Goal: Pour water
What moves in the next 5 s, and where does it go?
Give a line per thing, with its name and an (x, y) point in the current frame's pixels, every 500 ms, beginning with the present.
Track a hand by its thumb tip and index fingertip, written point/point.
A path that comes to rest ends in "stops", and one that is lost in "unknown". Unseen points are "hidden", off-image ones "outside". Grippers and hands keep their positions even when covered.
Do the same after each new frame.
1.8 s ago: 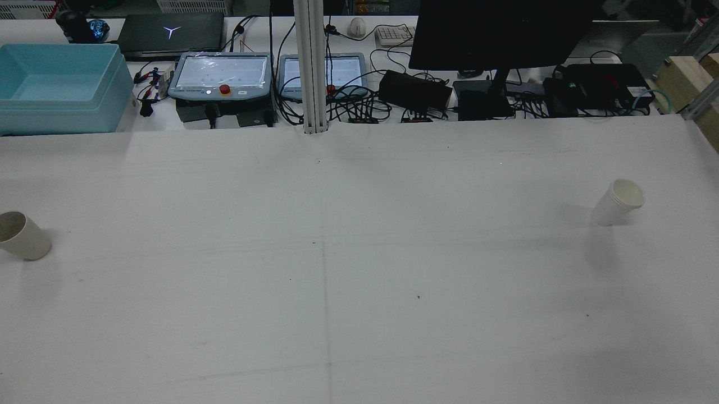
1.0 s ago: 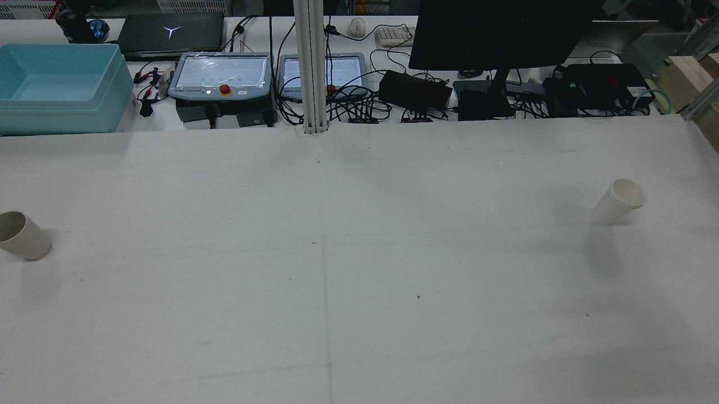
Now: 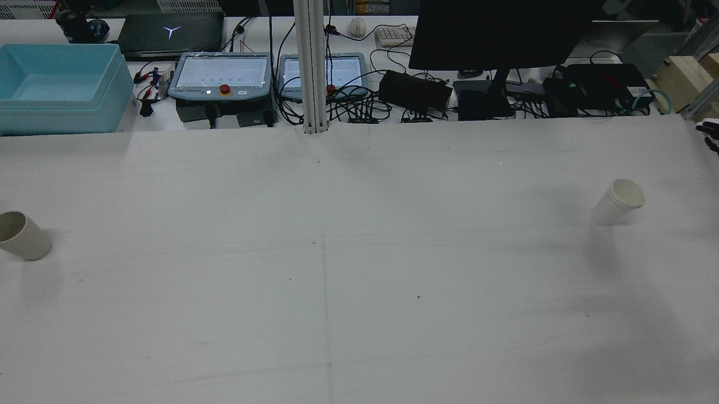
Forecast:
left robot hand: outside outside outside outside outside (2, 259)/(8, 185) (12, 256)/(19, 182) (20, 256)/(26, 181) (30, 257)/(35, 189) (33, 257)/(35, 211) (35, 252)/(36, 217)
right robot hand: (718, 171)/(695, 127) (718, 175)/(689, 131) (718, 177)/(687, 132) (718, 179)/(685, 134) (718, 179)/(683, 134) (718, 180)/(682, 135) (718, 180)/(681, 135) (718, 180)/(681, 135) (718, 180)/(681, 135) (718, 180)/(682, 135) (718, 178)/(687, 131)

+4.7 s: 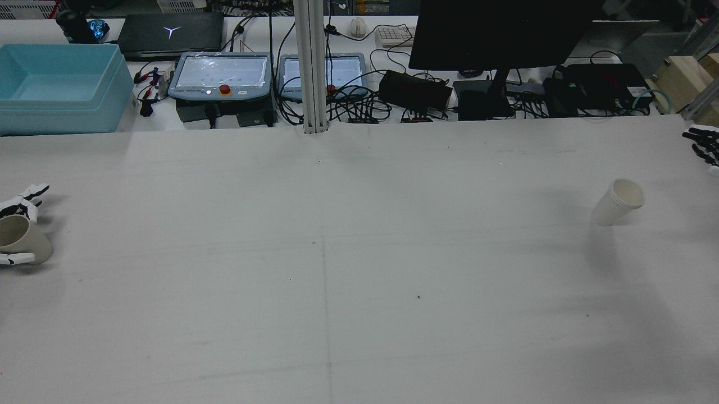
beige paper cup: (24, 239) (23, 233) (29, 220) (30, 207) (21, 205) (11, 211) (4, 216) (9, 218) (47, 204) (87, 192) (173, 204)
white paper cup: (618, 202) (618, 202) (618, 202) (618, 202) (618, 202) (616, 202) (606, 200) (599, 195) (604, 163) (608, 131) (595, 104)
left robot hand: (35, 257)/(35, 220) (36, 249)/(37, 214) (43, 234)/(45, 199) (44, 221)/(45, 187) (35, 216)/(35, 184) (23, 222)/(23, 190) (15, 227)/(15, 195) (18, 228)/(19, 197) (60, 216)/(60, 184) (105, 205)/(104, 173) (190, 222)/(191, 186)
right robot hand: (718, 180)/(682, 135) (718, 176)/(690, 128) outside (698, 206)/(691, 154) (651, 210)/(650, 158) (623, 221)/(622, 170) (588, 224)/(585, 182) (594, 219)/(593, 175) (593, 190)/(593, 143) (591, 161)/(591, 111) (580, 139)/(582, 84)

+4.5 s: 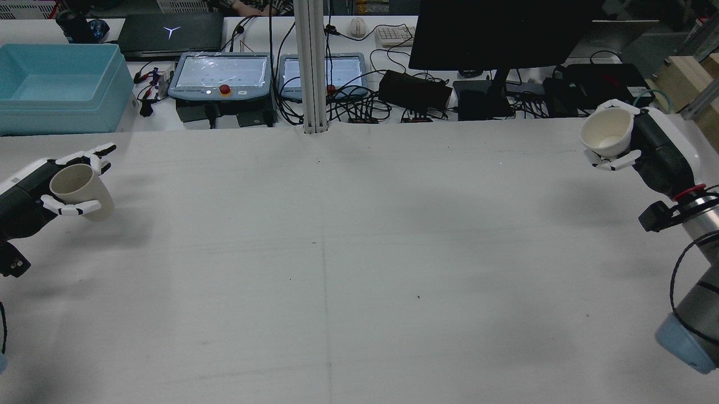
beige paper cup: (82, 191) (167, 203) (252, 215) (321, 225) (366, 228) (359, 214) (339, 201) (307, 190) (201, 178) (94, 189) (41, 201)
white paper cup: (609, 132) (596, 106) (581, 82) (531, 96) (470, 116) (421, 146) (428, 147) (471, 118) (611, 47) (685, 82) (674, 146)
left robot hand: (100, 204)/(99, 172) (185, 221)/(185, 185) (268, 238)/(271, 198) (336, 250)/(339, 207) (380, 254)/(384, 210) (373, 237)/(376, 193) (354, 220)/(356, 179) (324, 208)/(325, 170) (218, 192)/(218, 157) (111, 202)/(111, 168) (60, 215)/(59, 181)
right robot hand: (592, 163)/(592, 112) (581, 140)/(582, 86) (568, 120)/(570, 61) (523, 132)/(523, 72) (469, 151)/(466, 90) (423, 175)/(419, 119) (430, 176)/(426, 120) (470, 153)/(469, 90) (595, 91)/(604, 19) (660, 114)/(666, 68) (653, 168)/(654, 141)

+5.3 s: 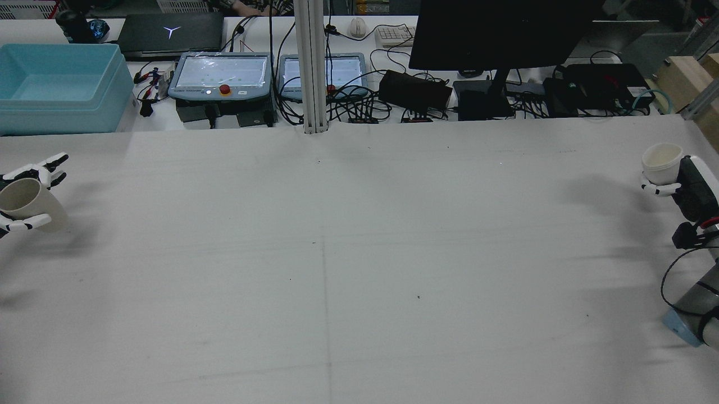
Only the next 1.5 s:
beige paper cup: (33, 204) (32, 207) (30, 211) (23, 221)
white paper cup: (661, 165) (669, 169) (668, 188) (652, 217)
left robot hand: (51, 218)/(49, 184) (51, 220)/(49, 186) (48, 225)/(46, 190) (40, 233)/(38, 199)
right robot hand: (641, 185)/(644, 162) (641, 168)/(670, 133) (650, 159)/(688, 122) (666, 165)/(698, 118)

